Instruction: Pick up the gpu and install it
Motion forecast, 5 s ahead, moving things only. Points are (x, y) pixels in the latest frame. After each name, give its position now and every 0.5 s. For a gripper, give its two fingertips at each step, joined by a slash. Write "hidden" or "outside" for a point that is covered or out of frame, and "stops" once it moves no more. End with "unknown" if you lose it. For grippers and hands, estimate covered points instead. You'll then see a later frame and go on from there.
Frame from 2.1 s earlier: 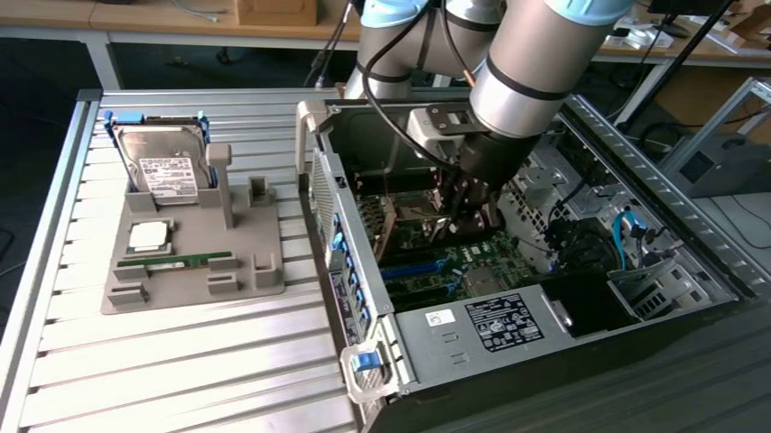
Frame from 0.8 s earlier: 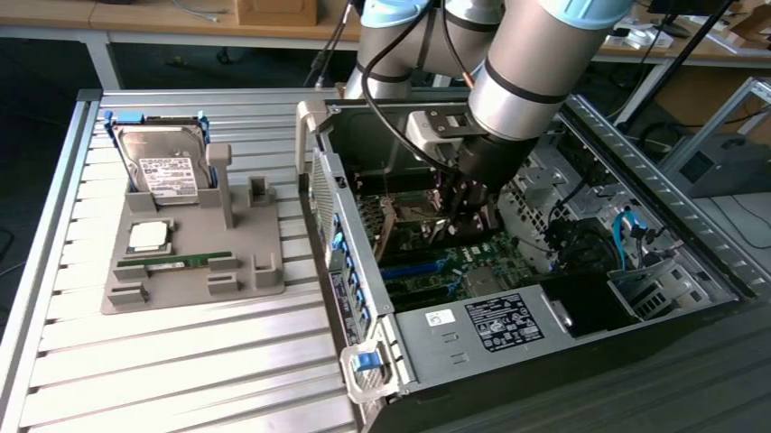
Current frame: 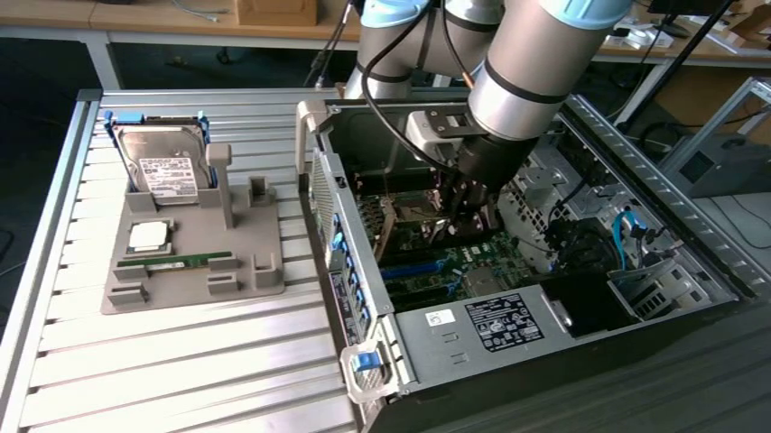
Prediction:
graphics card: (436, 229) (435, 230) (432, 232) (431, 235) (430, 237) (429, 238) (426, 241) (424, 243) stops
robot gripper: (437, 232)/(436, 225) (435, 235)/(434, 227) (431, 237)/(430, 230) (430, 239)/(428, 232) (429, 241)/(428, 233) (428, 242)/(426, 234) (424, 244)/(423, 237) (420, 246)/(419, 239) (417, 248)/(416, 241) stops

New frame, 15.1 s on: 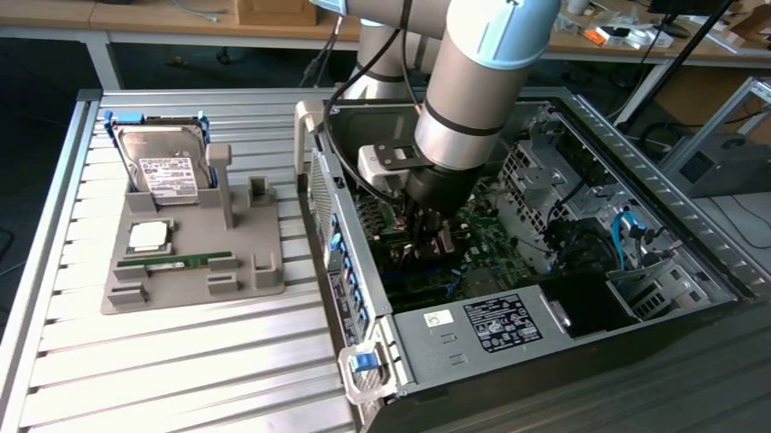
robot gripper: (408, 255)/(407, 248) (408, 256)/(407, 249) (408, 258)/(407, 250) (409, 259)/(407, 249) (409, 260)/(406, 247) (409, 262)/(406, 246) (410, 262)/(406, 245) (410, 260)/(406, 243) (410, 249)/(406, 233) (411, 238)/(407, 223) (416, 236)/(412, 221)

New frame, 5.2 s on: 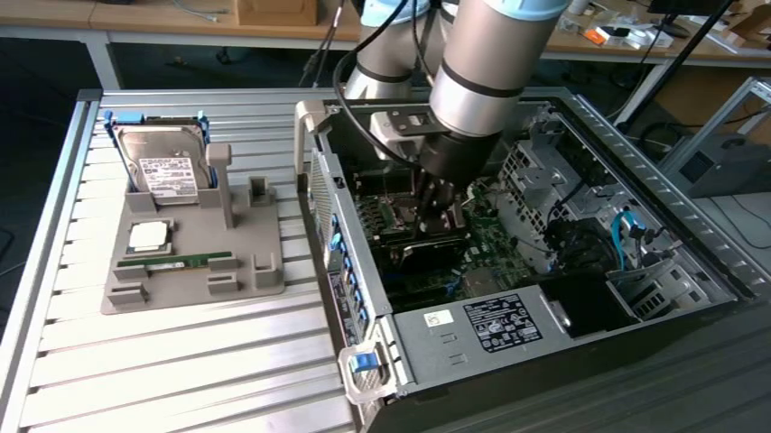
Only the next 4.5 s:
robot gripper: (418, 236)/(414, 220) (434, 233)/(430, 218) (446, 231)/(442, 216) (447, 229)/(444, 217) (447, 227)/(445, 219) (443, 227)/(442, 221) (421, 233)/(420, 227) (406, 237)/(405, 231) (398, 239)/(397, 233) (394, 241)/(393, 235)

